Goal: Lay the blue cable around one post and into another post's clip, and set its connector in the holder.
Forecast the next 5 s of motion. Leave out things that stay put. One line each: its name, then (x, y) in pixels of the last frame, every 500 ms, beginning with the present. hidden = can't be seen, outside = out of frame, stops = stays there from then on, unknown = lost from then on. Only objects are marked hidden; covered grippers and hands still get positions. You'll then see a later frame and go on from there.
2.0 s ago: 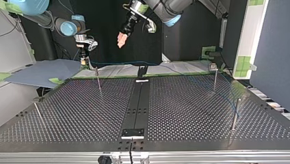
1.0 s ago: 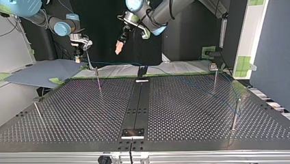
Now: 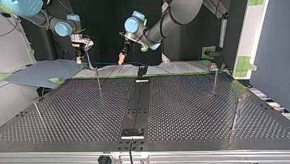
blue cable: (177, 76) (176, 77) (175, 79) (175, 80) (174, 80) (174, 81) (173, 82) (172, 82) stops
robot's left gripper: (122, 57) (123, 62) (124, 67) (124, 69) (124, 69) (120, 68) (122, 67) (122, 68) (121, 69) (121, 71) (121, 71)
robot's right gripper: (81, 60) (81, 60) (79, 60) (76, 62) (76, 61) (76, 60) (73, 65) (70, 66) (68, 68) (67, 70) (66, 69)

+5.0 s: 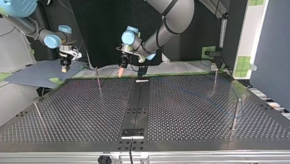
blue cable: (171, 84) (171, 83) (171, 82) (171, 82) (170, 81) (170, 82) (170, 81) (171, 81) (171, 79) stops
robot's left gripper: (121, 71) (123, 68) (124, 68) (121, 67) (118, 66) (120, 66) (119, 66) (121, 66) (117, 64) (118, 67) (118, 65)

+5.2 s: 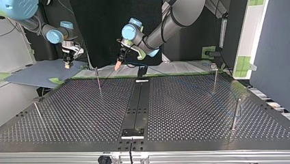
robot's left gripper: (118, 65) (119, 65) (119, 65) (120, 66) (124, 66) (128, 73) (132, 72) (132, 67) (124, 62) (124, 64) (124, 68)
robot's right gripper: (70, 65) (72, 63) (69, 65) (62, 68) (65, 65) (66, 66) (69, 65) (71, 61) (65, 63) (62, 64) (62, 65)

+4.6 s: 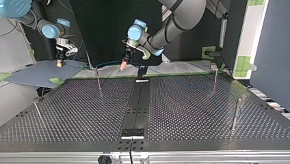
blue cable: (169, 78) (169, 79) (169, 79) (169, 80) (168, 82) (168, 83) (167, 85) stops
robot's left gripper: (124, 65) (124, 68) (125, 67) (128, 70) (130, 73) (130, 77) (130, 78) (130, 79) (129, 79) (125, 73) (112, 61)
robot's right gripper: (62, 64) (63, 65) (63, 65) (63, 65) (62, 66) (62, 70) (61, 72) (57, 77) (58, 79) stops

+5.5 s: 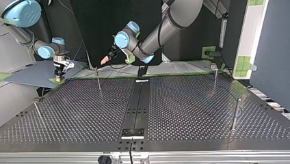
robot's left gripper: (108, 59) (105, 63) (106, 62) (107, 62) (107, 63) (108, 63) (108, 63) (114, 63) (127, 75) (133, 76) (132, 65)
robot's right gripper: (61, 78) (61, 78) (62, 78) (62, 77) (62, 77) (62, 78) (61, 81) (55, 85) (56, 85) (58, 85) (58, 85)

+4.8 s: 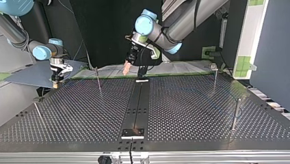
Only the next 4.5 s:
robot's left gripper: (128, 66) (146, 71) (172, 75) (195, 74) (211, 72) (230, 83) (232, 95) (233, 100) (233, 103) (237, 104)

